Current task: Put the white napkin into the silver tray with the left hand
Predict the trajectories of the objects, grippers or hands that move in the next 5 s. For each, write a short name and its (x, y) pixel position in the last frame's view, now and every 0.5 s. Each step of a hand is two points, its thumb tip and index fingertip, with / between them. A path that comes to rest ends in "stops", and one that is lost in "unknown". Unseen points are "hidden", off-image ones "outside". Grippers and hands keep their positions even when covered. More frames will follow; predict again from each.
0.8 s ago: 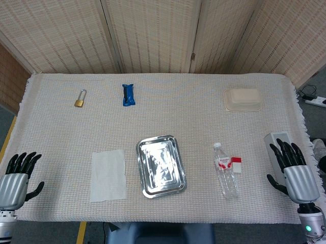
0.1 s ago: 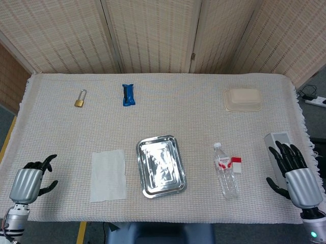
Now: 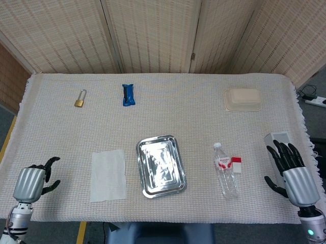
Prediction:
white napkin: (108, 175) (108, 175) (110, 175) (114, 173) (115, 171) (111, 168) (108, 161) (135, 153) (150, 162) (162, 167) (164, 167)
left robot hand: (59, 181)/(60, 158) (76, 184)/(76, 170) (90, 188)/(92, 177) (98, 187)/(101, 178) (101, 184)/(104, 176) (98, 177)/(101, 169) (100, 165)/(103, 158) (129, 149)/(132, 143) (143, 164)/(146, 159) (153, 173)/(155, 169) (152, 175)/(158, 164)
right robot hand: (266, 177)/(267, 146) (262, 179)/(264, 147) (263, 179)/(264, 147) (265, 178)/(269, 147) (266, 178)/(270, 146) (266, 178)/(269, 146) (268, 178)/(273, 145) (282, 177)/(293, 143) (290, 177)/(306, 144) (298, 176)/(315, 145) (297, 177)/(314, 145)

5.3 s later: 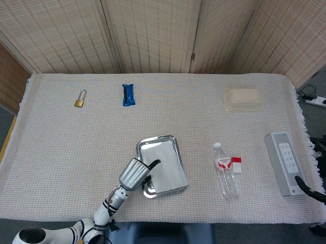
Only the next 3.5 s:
left robot hand: (151, 177)/(160, 161) (141, 181)/(154, 161) (140, 178)/(148, 167) (140, 191)/(147, 185) (142, 193)/(150, 187) (144, 195)/(151, 189) (146, 194)/(154, 188) (136, 183)/(147, 173)

